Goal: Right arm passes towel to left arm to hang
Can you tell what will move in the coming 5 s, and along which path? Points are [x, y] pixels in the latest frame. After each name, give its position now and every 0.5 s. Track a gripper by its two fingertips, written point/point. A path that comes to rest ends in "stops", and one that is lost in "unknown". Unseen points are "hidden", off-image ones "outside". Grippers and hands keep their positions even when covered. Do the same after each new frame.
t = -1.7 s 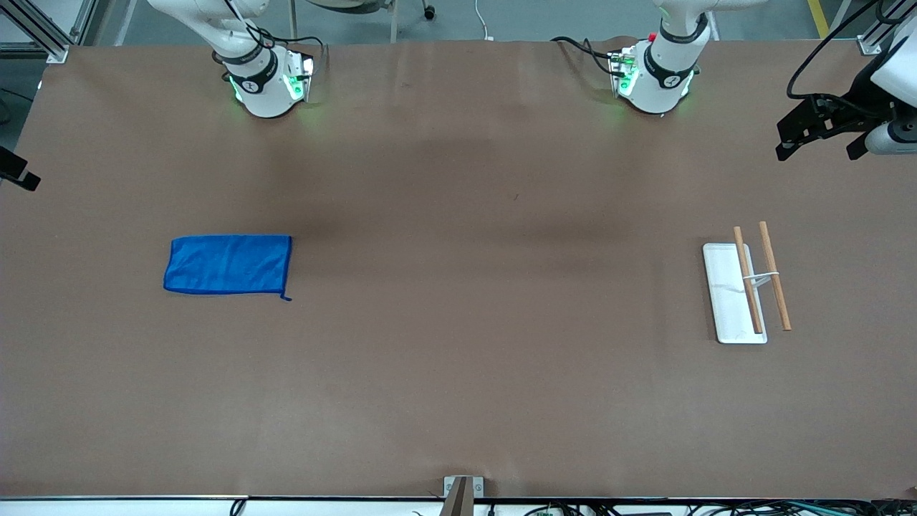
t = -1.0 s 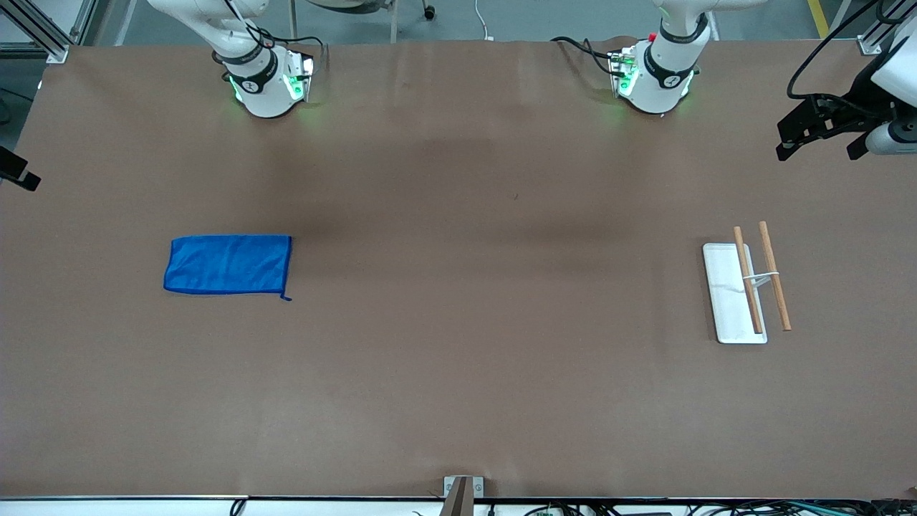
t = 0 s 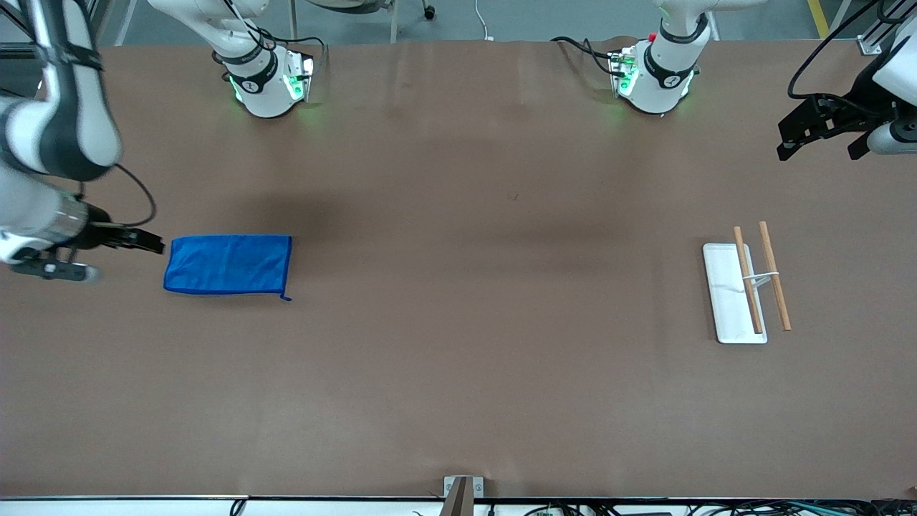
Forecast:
blue towel: [229, 265] [229, 265] [229, 265] [231, 265] [251, 268] [274, 271] [300, 273] [409, 246] [491, 177] [514, 163] [528, 174]
robot's left gripper: [781, 157]/[846, 156] [781, 157]/[846, 156] [781, 157]/[846, 156] [781, 157]/[846, 156] [782, 157]/[846, 156] [783, 157]/[848, 156] [779, 154]/[843, 154] [658, 185]/[702, 194] [571, 223]/[594, 225] [540, 234]/[545, 230] [551, 211]/[542, 204]
robot's right gripper: [118, 243]/[160, 248] [174, 257]/[210, 259] [191, 262]/[222, 264] [206, 264]/[221, 265] [205, 254]/[206, 254] [187, 260]/[188, 260] [283, 259]/[284, 259] [406, 230]/[408, 229] [481, 163]/[482, 162] [508, 143]/[508, 143] [528, 167]/[528, 167]

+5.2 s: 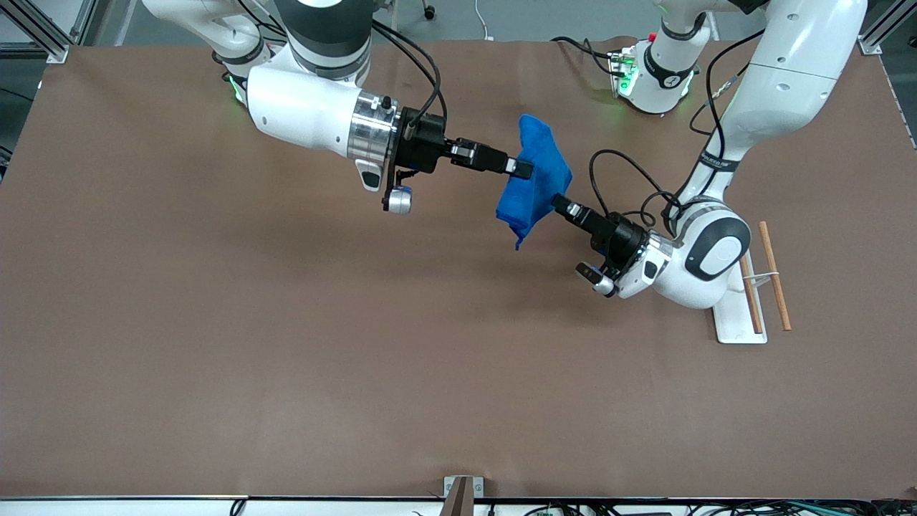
blue towel: [534, 179] [534, 178] [539, 184] [558, 204] [619, 235] [680, 266] [757, 289] [763, 279] [771, 273] [777, 270] [779, 270]
robot's left gripper: [554, 198]/[542, 193] [550, 189]/[542, 186] [553, 193]/[552, 193] [591, 218]/[591, 217] [643, 251]/[643, 251] [708, 262]/[708, 262] [773, 263]/[773, 262] [778, 256]/[779, 256] [814, 245]/[815, 245] [831, 247]/[832, 247] [839, 248]/[840, 248]
robot's right gripper: [532, 170]/[532, 170] [534, 168]/[534, 168] [533, 169]/[534, 169] [514, 185]/[521, 186] [337, 225]/[365, 225] [162, 247]/[201, 259] [25, 206]/[78, 217] outside/[34, 201] outside/[47, 199] stops

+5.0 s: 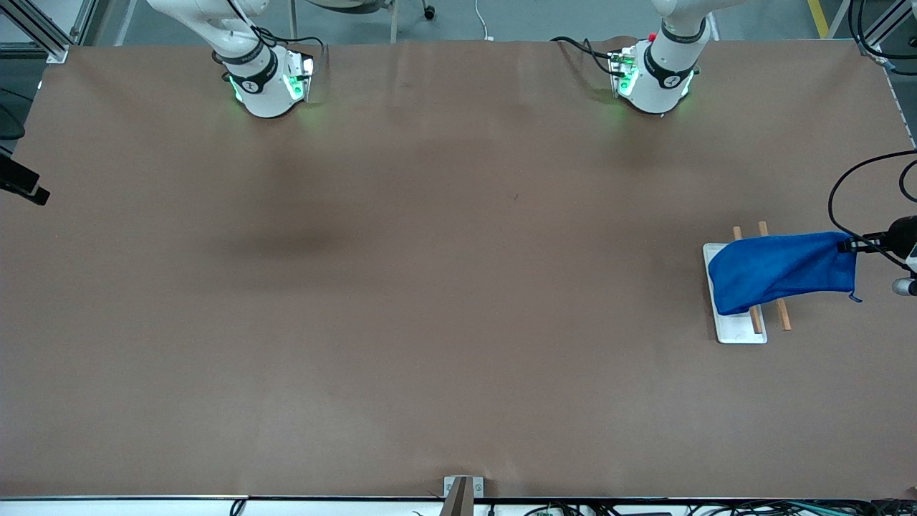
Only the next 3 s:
blue towel: [779, 269] [764, 270] [749, 271] stops
robot's left gripper: [840, 248]/[841, 248] [827, 248]/[836, 247] [825, 254]/[862, 251] [834, 262]/[881, 261] [805, 265]/[851, 257] [793, 253]/[841, 244] [795, 204]/[852, 200]

